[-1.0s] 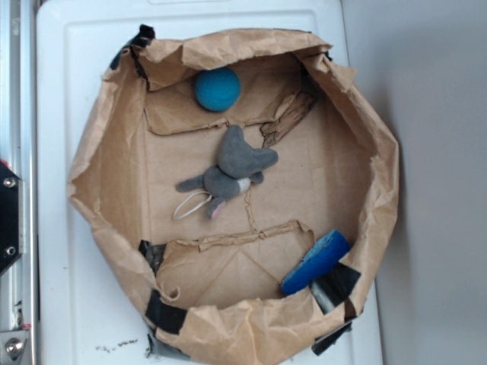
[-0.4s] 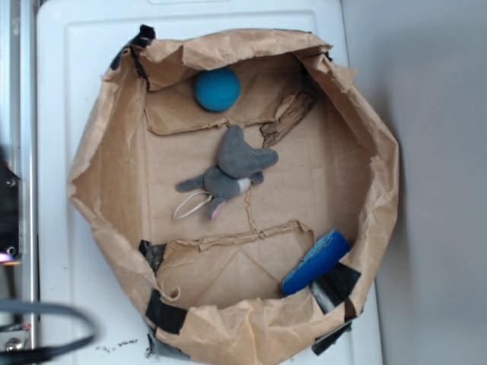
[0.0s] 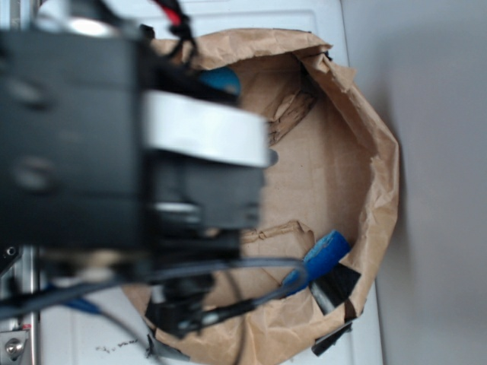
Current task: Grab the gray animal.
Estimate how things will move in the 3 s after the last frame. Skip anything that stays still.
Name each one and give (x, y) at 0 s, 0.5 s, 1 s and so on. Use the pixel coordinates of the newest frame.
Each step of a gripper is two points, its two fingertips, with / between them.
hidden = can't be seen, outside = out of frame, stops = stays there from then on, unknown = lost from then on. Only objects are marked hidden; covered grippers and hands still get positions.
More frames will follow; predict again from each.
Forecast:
gray plush animal: (233, 169) (233, 169) (233, 169) (233, 169) (233, 169) (248, 157) (250, 157)
black robot gripper: (185, 270)/(174, 133) (201, 252)/(188, 129) (218, 234)/(202, 125) (228, 212)/(210, 116) (263, 192)/(232, 116) (276, 172)/(254, 129) (272, 165)/(260, 139)

